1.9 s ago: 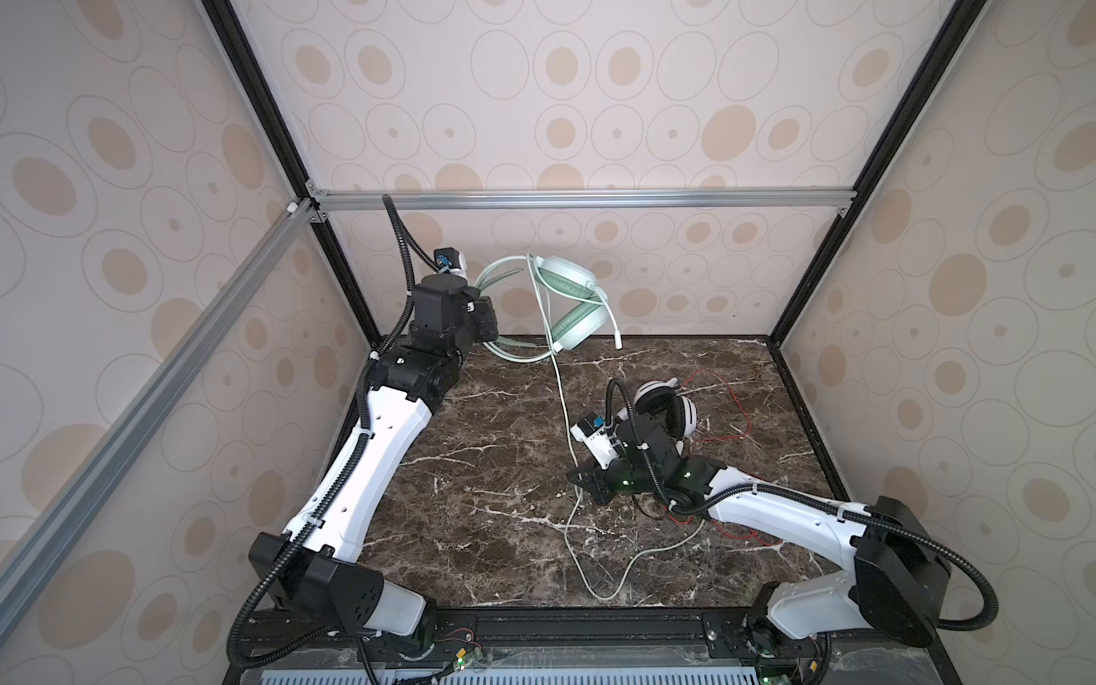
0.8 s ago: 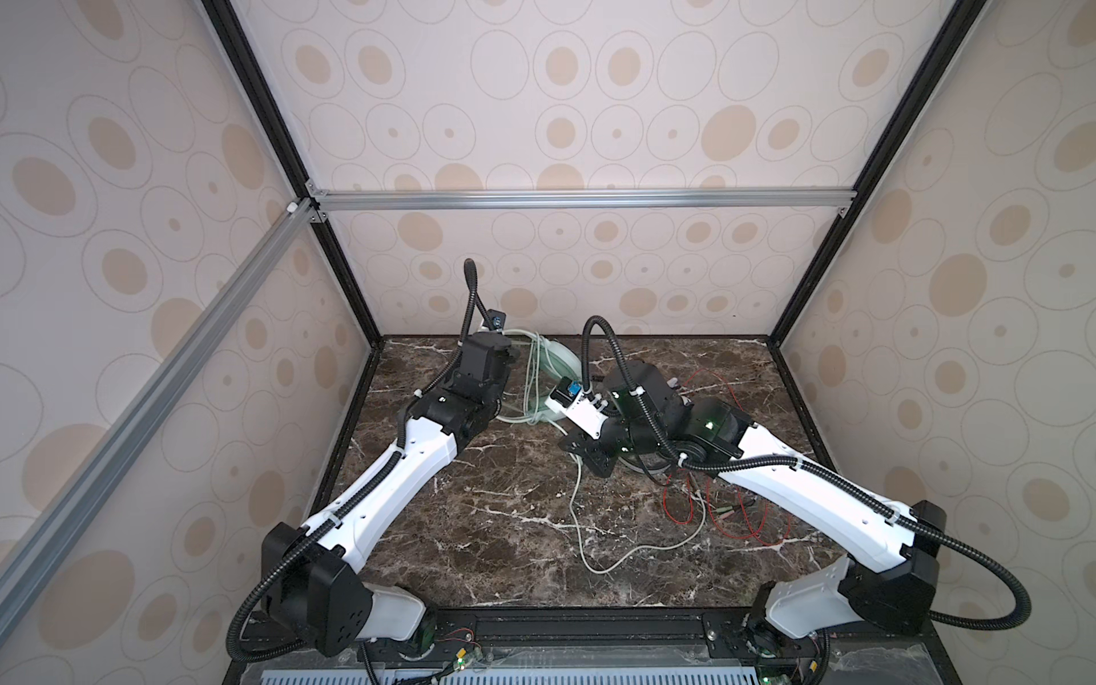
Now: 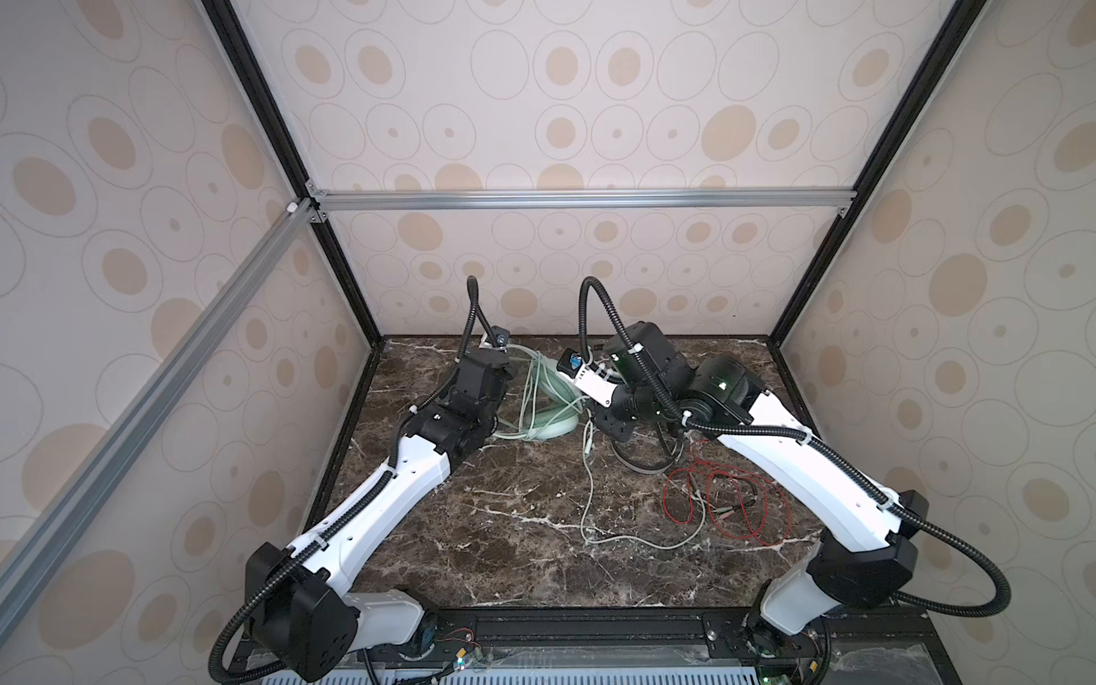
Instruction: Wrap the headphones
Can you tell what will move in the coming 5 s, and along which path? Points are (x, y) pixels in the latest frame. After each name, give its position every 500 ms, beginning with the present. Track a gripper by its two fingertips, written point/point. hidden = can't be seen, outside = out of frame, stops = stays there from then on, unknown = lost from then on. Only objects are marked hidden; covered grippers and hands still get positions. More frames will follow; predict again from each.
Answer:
mint green wired headphones: (541, 396) (537, 389) (536, 388) (545, 405) (554, 417) (562, 425) (563, 425) stops
left gripper: (504, 394)/(497, 401) (498, 390)/(491, 398) (497, 390)/(490, 398) (500, 401)/(494, 409) (506, 408)/(499, 416) (512, 413)/(505, 421) (514, 413)/(507, 421) stops
right gripper: (587, 409)/(591, 414) (583, 400)/(587, 405) (586, 405)/(589, 410) (592, 405)/(595, 410) (583, 390)/(586, 395) (570, 370)/(574, 375) (565, 368)/(569, 373) (577, 370)/(581, 375) (564, 375)/(568, 380) (577, 366)/(580, 371) (591, 357)/(594, 362)

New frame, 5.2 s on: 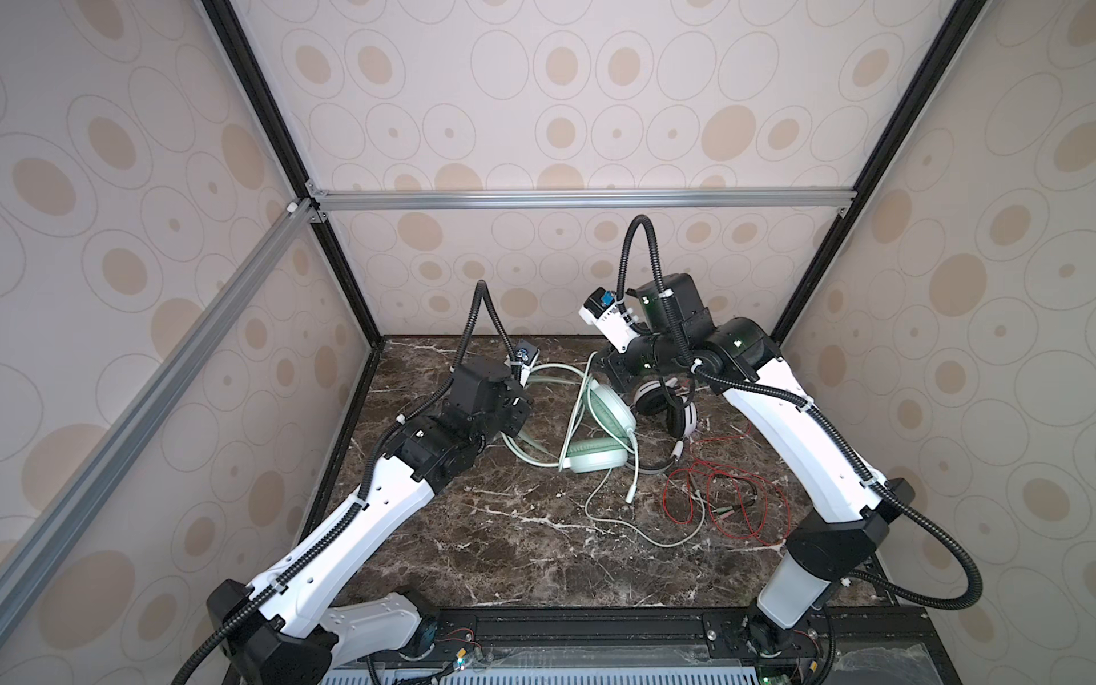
mint green wired headphones: (575, 423) (575, 427) (582, 423) (601, 394) (616, 354) (621, 333) (612, 314) (580, 296) (543, 279) (535, 299) (526, 307)
left gripper: (524, 411)/(517, 420) (525, 410)/(518, 418) (529, 399)/(522, 409) (536, 372)/(529, 384) (541, 331)/(536, 344) (544, 316)/(539, 330) (536, 305)/(532, 319) (511, 296)/(508, 308) (481, 286)/(479, 298) (478, 304)/(476, 315) (471, 312)/(469, 322)
right gripper: (596, 353)/(599, 358) (600, 355)/(603, 360) (605, 354)/(608, 360) (630, 361)/(632, 366) (649, 390)/(651, 396) (617, 406)/(619, 411) (598, 407)/(600, 412) (590, 423)/(592, 428) (584, 442)/(587, 447) (574, 460)/(578, 465) (555, 469)/(558, 474)

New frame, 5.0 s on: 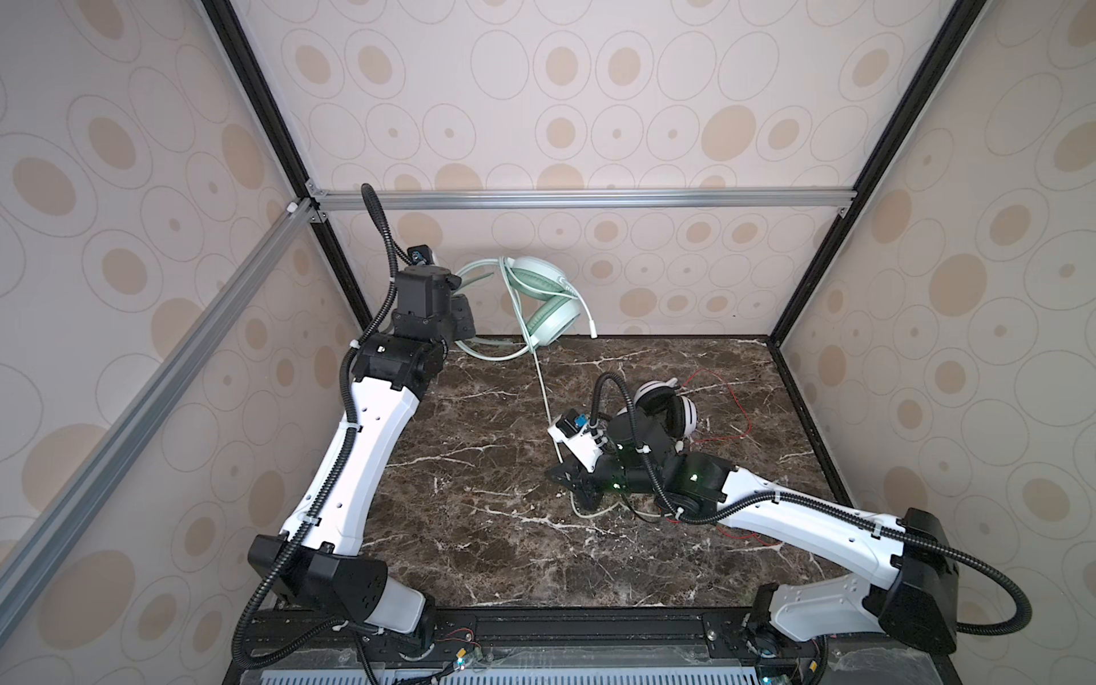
mint green wired headphones: (526, 307) (521, 315) (510, 356) (523, 389) (545, 406) (561, 412) (567, 414) (570, 425) (574, 431) (586, 408) (596, 390)
left gripper: (471, 312)/(469, 322) (468, 322)/(466, 332) (464, 360)/(461, 370) (483, 388)/(477, 397) (500, 399)/(494, 408) (516, 401)/(509, 410) (519, 403)/(512, 412) (522, 410)/(515, 418) (525, 409)/(518, 419) (526, 386)/(519, 397) (530, 366)/(523, 378)
right gripper: (555, 469)/(558, 474) (550, 469)/(553, 474) (548, 440)/(551, 445) (560, 426)/(564, 431) (576, 413)/(580, 419) (582, 393)/(585, 398) (586, 377)/(590, 382) (594, 365)/(597, 370) (600, 364)/(604, 370) (620, 366)/(622, 371) (628, 379)/(630, 384)

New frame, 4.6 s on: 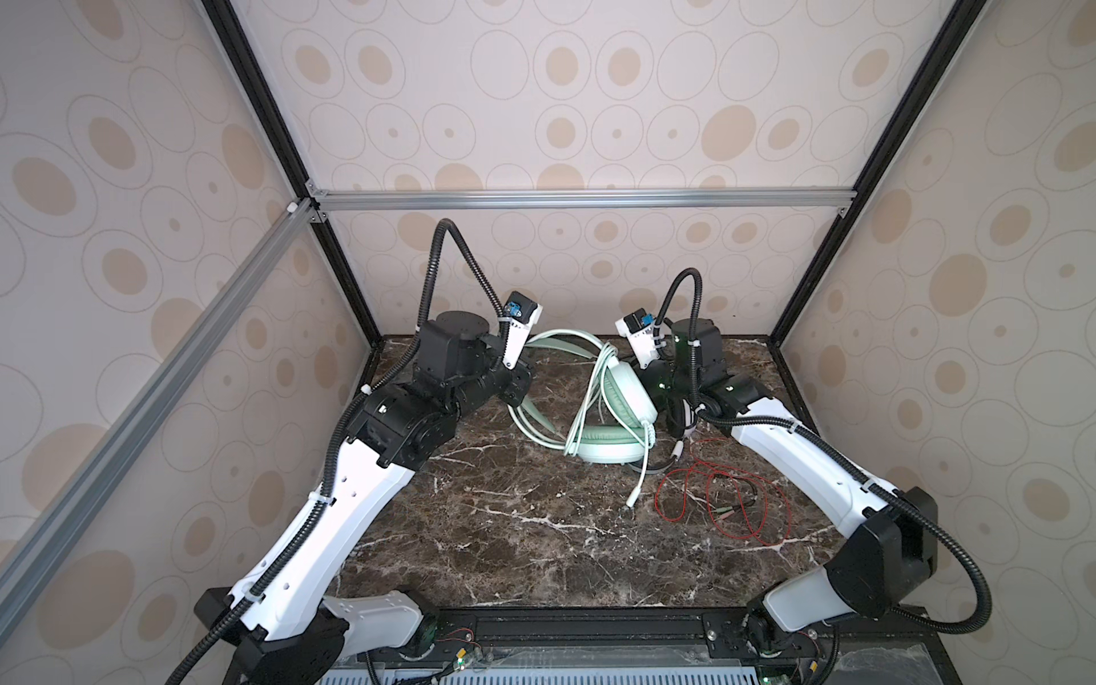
mint green wired headphones: (589, 402) (598, 387) (606, 371) (614, 357) (617, 351) (618, 350) (617, 344) (608, 316) (583, 301) (564, 307) (552, 326)
left gripper: (526, 380)/(519, 392) (531, 362)/(524, 375) (536, 345)/(530, 358) (540, 329)/(535, 343) (543, 324)/(538, 337) (543, 322)/(538, 336) (541, 320)/(536, 334) (530, 311)/(527, 325) (518, 304)/(515, 316) (508, 311)/(504, 322) (504, 329)/(500, 339)
right gripper: (625, 366)/(627, 372) (629, 382)/(631, 388) (634, 398)/(635, 403) (629, 414)/(631, 419) (592, 427)/(594, 432) (592, 434)/(594, 439) (594, 438)/(596, 443) (594, 449)/(596, 454) (594, 474)/(597, 479) (590, 495)/(594, 500) (583, 502)/(586, 508)

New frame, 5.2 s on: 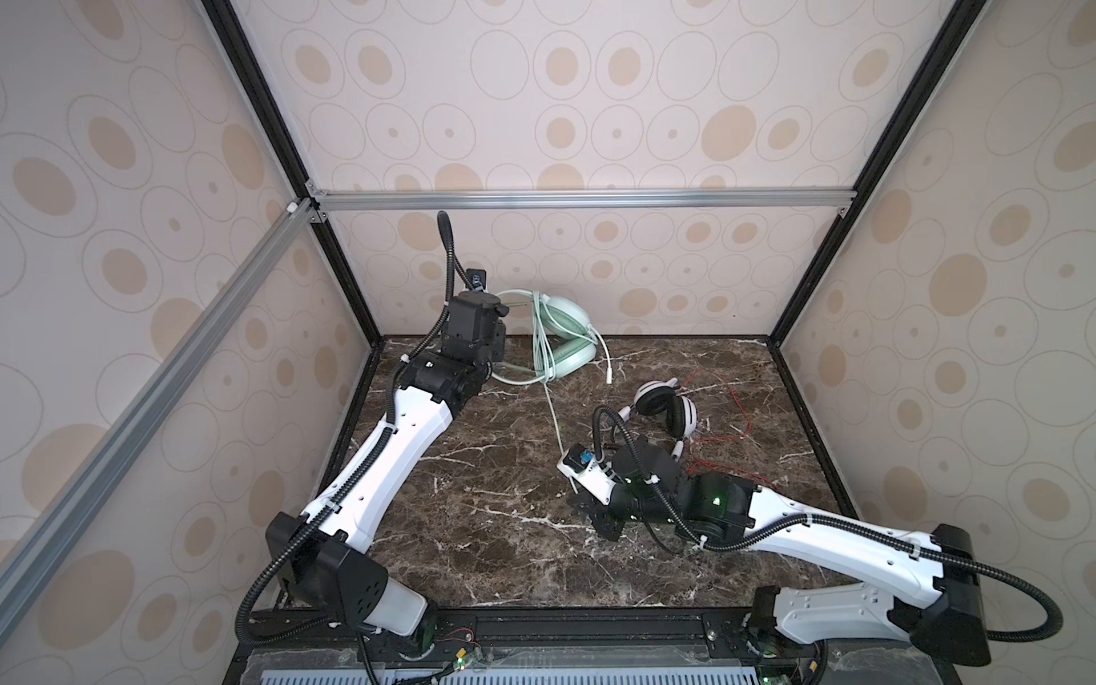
mint green wired headphones: (550, 337) (551, 373) (553, 409) (558, 432) (565, 439) (569, 437) (569, 438) (569, 440) (570, 438) (572, 434) (566, 422)
left gripper: (504, 339)/(500, 349) (506, 368)/(501, 378) (508, 398)/(501, 406) (510, 416)/(503, 425) (513, 422)/(506, 430) (516, 419)/(509, 428) (516, 419)/(509, 427) (517, 418)/(510, 427) (519, 417)/(512, 426) (521, 415)/(515, 424) (515, 408)/(511, 417)
right gripper: (579, 502)/(582, 507) (578, 459)/(582, 464) (577, 416)/(581, 421) (584, 390)/(587, 396) (592, 382)/(595, 387) (594, 383)/(598, 388) (595, 386)/(599, 393) (596, 390)/(601, 398) (610, 399)/(618, 411) (627, 407)/(639, 423) (642, 406)/(654, 425)

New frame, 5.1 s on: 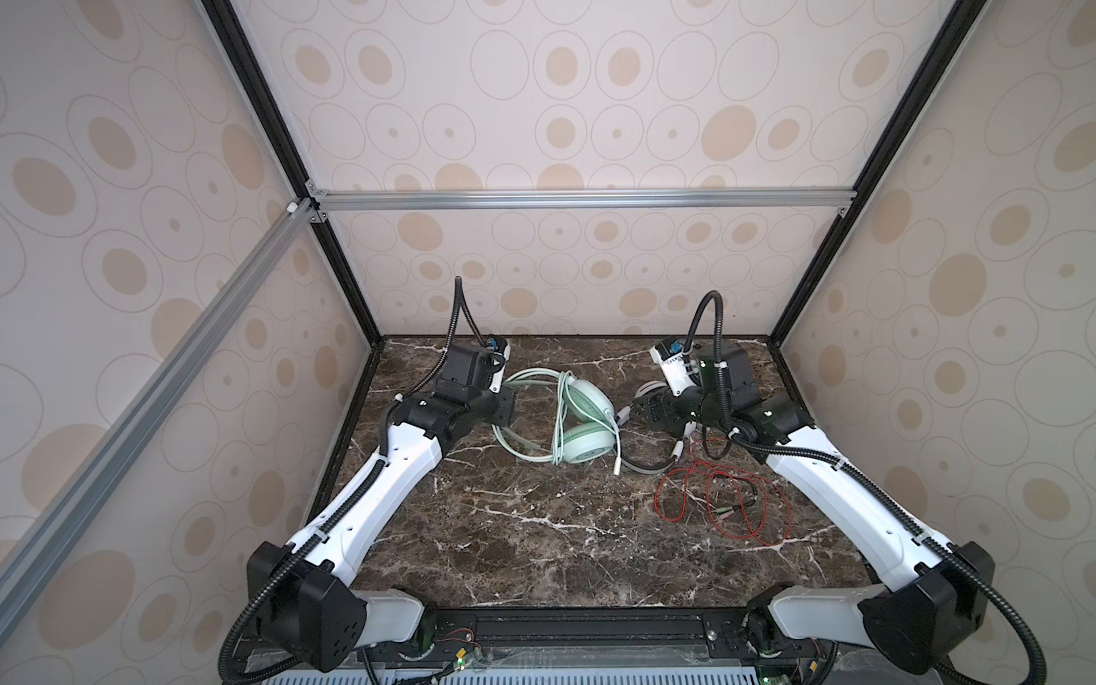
mint green wired headphones: (562, 418) (551, 406) (542, 399) stops
left gripper: (510, 406)/(507, 414) (503, 397)/(500, 406) (497, 392)/(496, 400) (504, 390)/(500, 399) (511, 385)/(506, 393) (512, 383)/(505, 392) (513, 380)/(505, 394) (499, 373)/(493, 391) (552, 417)/(542, 433) (592, 432)/(580, 449) (624, 437)/(612, 457)
right gripper: (644, 406)/(656, 425) (646, 411)/(658, 429) (650, 414)/(662, 433) (656, 414)/(667, 433) (660, 413)/(671, 432) (660, 411)/(670, 430) (659, 409)/(670, 428) (658, 409)/(668, 428) (656, 420)/(666, 439) (664, 433)/(673, 453) (675, 446)/(683, 467)

